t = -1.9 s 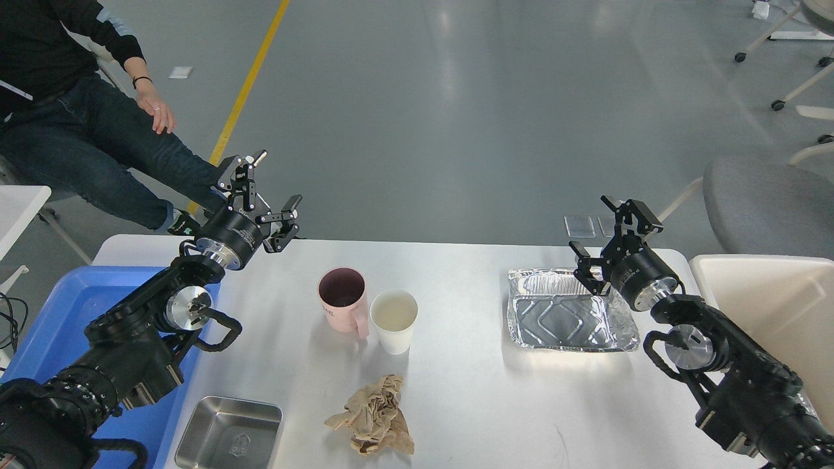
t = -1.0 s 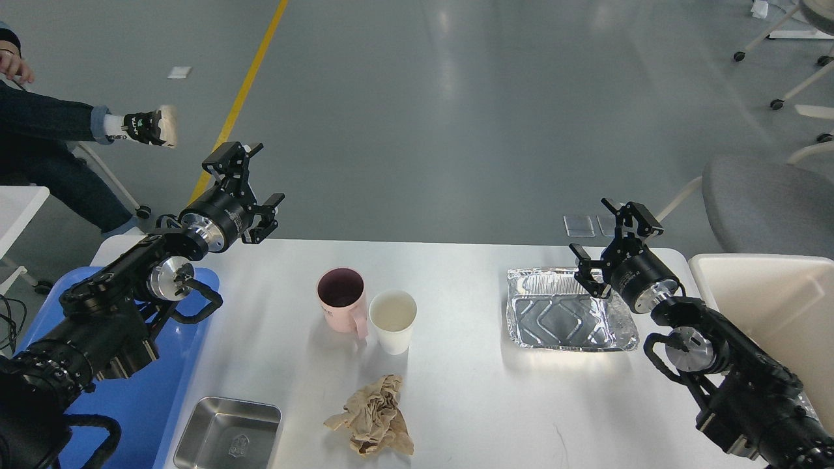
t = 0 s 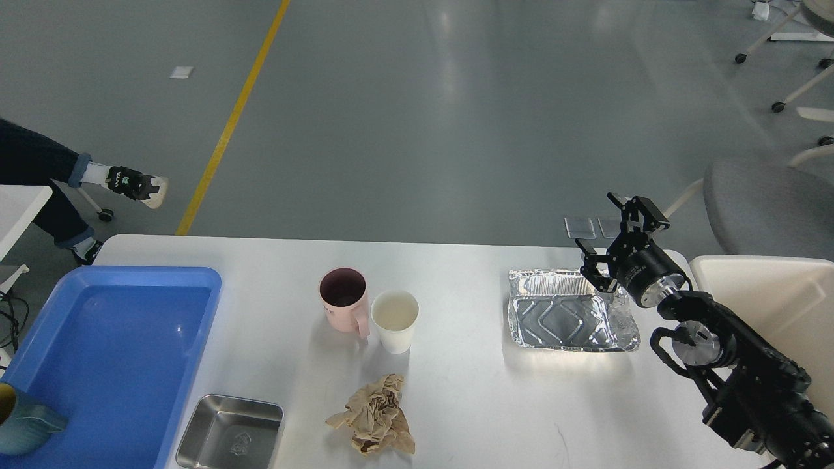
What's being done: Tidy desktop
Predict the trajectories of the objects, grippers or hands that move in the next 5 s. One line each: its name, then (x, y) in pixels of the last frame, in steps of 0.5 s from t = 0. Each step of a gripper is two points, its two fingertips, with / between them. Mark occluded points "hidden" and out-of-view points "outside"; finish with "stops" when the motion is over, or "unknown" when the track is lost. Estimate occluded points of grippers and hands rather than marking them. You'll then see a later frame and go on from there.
pink mug: (343, 301) (343, 301) (343, 301) (343, 301) (343, 301) (343, 301) (343, 301) (337, 299) (330, 295) (282, 233) (181, 114)
robot's left gripper: outside outside outside (237, 217)/(196, 238) (296, 267)/(254, 285) (327, 283)/(286, 302) (337, 284)/(299, 301) (314, 306)/(314, 306) (313, 301)/(313, 301) (259, 215)/(259, 215) (164, 104)/(164, 104)
robot's right gripper: (607, 190)/(578, 232) (607, 189)/(578, 231) (612, 190)/(583, 232) (628, 189)/(600, 232) (633, 189)/(604, 231) (633, 193)/(604, 235) (636, 195)/(608, 237) (639, 199)/(611, 241) stops

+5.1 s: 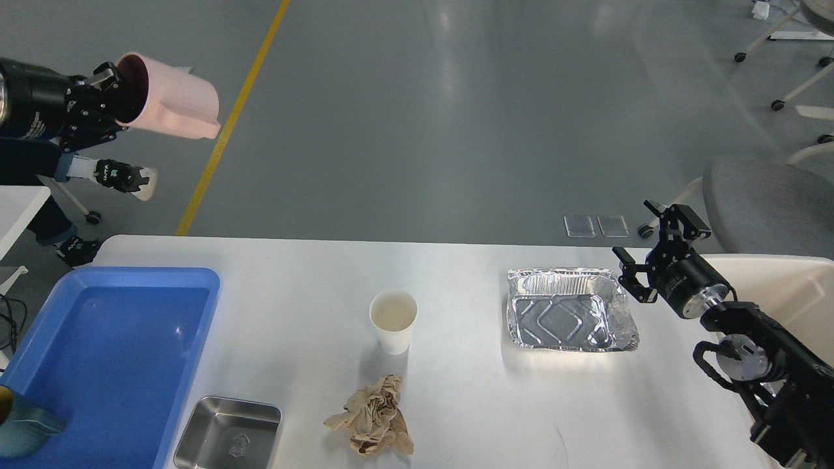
pink mug: (167, 98) (61, 343) (111, 399) (109, 411) (109, 417) (117, 426) stops
robot's left gripper: (150, 126)/(150, 126) (36, 364)/(36, 364) (90, 412)/(90, 412) (87, 422)/(87, 422) (92, 425)/(79, 431) (113, 402)/(51, 430) (87, 356)/(30, 394) (122, 234)/(102, 287) (109, 170)/(106, 220) outside outside

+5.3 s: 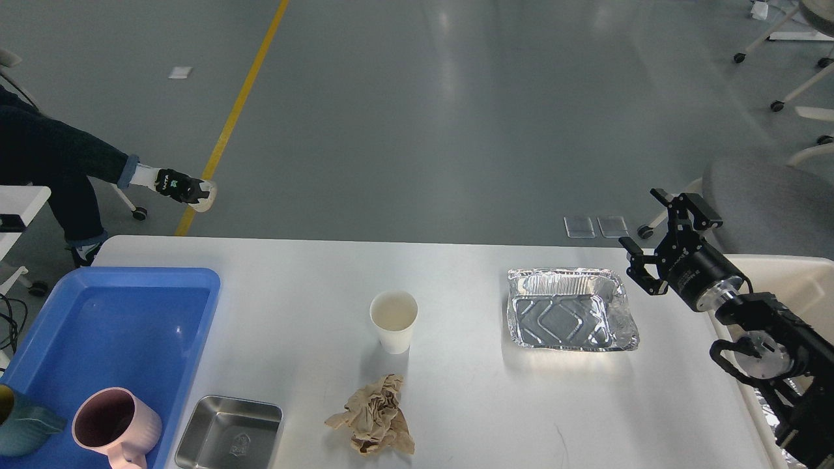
robot's left gripper: (7, 217)/outside (210, 260)/(160, 283) (232, 309)/(177, 325) (232, 349)/(176, 362) (233, 365)/(177, 379) (228, 377)/(171, 389) (231, 389)/(173, 399) (227, 397)/(168, 405) (231, 403)/(173, 411) (226, 417)/(176, 421) (211, 418)/(204, 419)
robot's right gripper: (651, 186)/(622, 231) (666, 187)/(637, 232) (668, 188)/(638, 233) (679, 190)/(649, 235) (682, 192)/(652, 237) (687, 193)/(657, 238) (688, 193)/(657, 237) (694, 193)/(663, 237) (700, 191)/(668, 236) (707, 195)/(674, 240) (710, 196)/(676, 240)

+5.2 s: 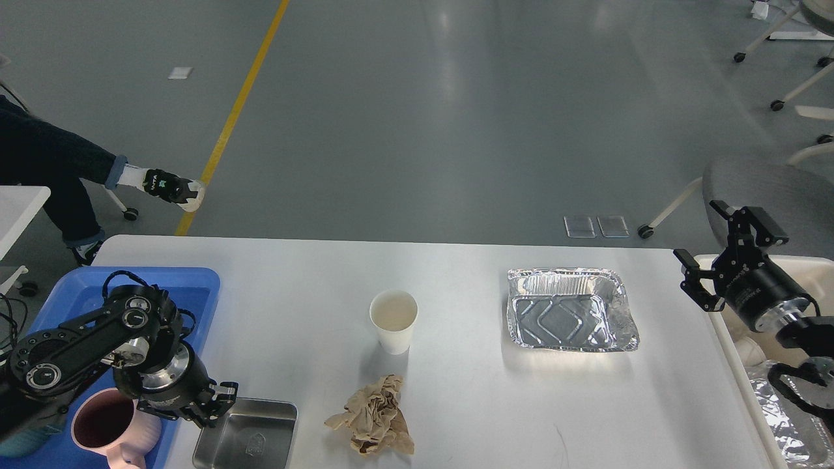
small stainless steel tray: (245, 436) (252, 429) (266, 399) (276, 360) (279, 284) (267, 188) (223, 177) (177, 175) (127, 236) (130, 247) (132, 259)
robot's left gripper: (211, 420)/(206, 420) (211, 415)/(211, 415) (223, 388)/(223, 388) (232, 351)/(232, 351) (232, 284)/(232, 284) (221, 204)/(221, 204) (221, 125)/(221, 125) (123, 192)/(123, 192) (79, 271)/(79, 271) (102, 262)/(102, 262) (91, 272)/(91, 272)
robot's right gripper: (711, 197)/(678, 242) (711, 201)/(678, 246) (712, 204)/(679, 248) (712, 205)/(679, 249) (712, 205)/(678, 249) (712, 205)/(679, 249) (711, 206)/(678, 250) (710, 207)/(677, 251) (689, 213)/(657, 257) (687, 214)/(655, 258) (680, 218)/(648, 261)

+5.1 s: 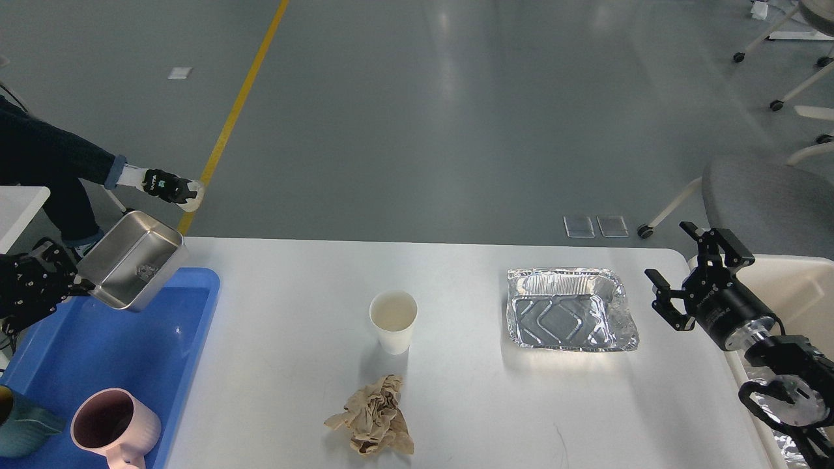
small stainless steel tray: (133, 262) (131, 300) (117, 298) (102, 304) (111, 319) (115, 325) stops
robot's left gripper: (87, 290)/(87, 290) (88, 328)/(88, 328) (76, 328)/(76, 328) (58, 334)/(58, 334) (73, 348)/(72, 349) (84, 336)/(66, 366) (98, 249)/(81, 302) (189, 115)/(211, 174) (259, 154)/(306, 187) (254, 172)/(304, 196) (255, 179)/(305, 201)
robot's right gripper: (680, 219)/(648, 262) (678, 222)/(647, 265) (676, 228)/(645, 271) (671, 230)/(640, 273) (671, 232)/(640, 275) (670, 233)/(639, 276) (670, 233)/(639, 275) (669, 233)/(638, 275) (669, 232)/(638, 275) (680, 213)/(641, 253) (667, 241)/(647, 286)

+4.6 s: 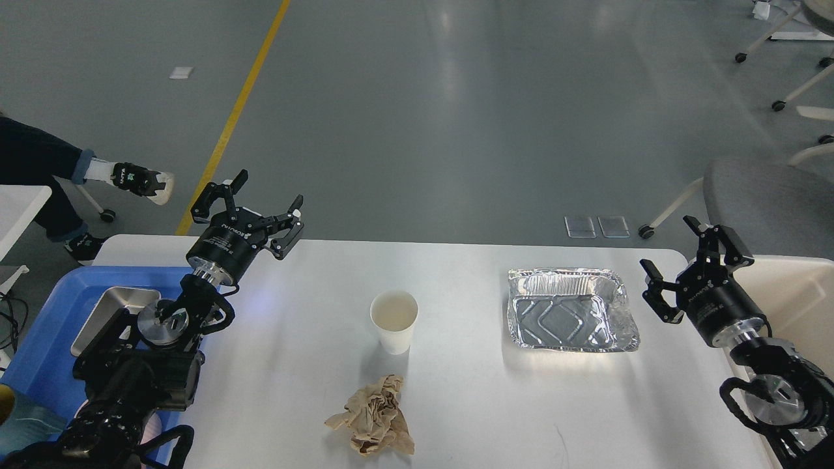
robot's left gripper: (253, 172)/(302, 195) (254, 184)/(304, 206) (256, 201)/(305, 224) (261, 203)/(309, 227) (260, 205)/(308, 229) (258, 206)/(306, 231) (260, 208)/(308, 232) (259, 213)/(307, 237) stops
robot's right gripper: (688, 211)/(648, 251) (667, 250)/(658, 296) (745, 254)/(790, 278) (785, 209)/outside (797, 237)/outside (657, 275)/(702, 283) (610, 299)/(655, 301) (577, 306)/(620, 306) (580, 298)/(623, 297) (583, 301)/(627, 301) (575, 308)/(619, 308)

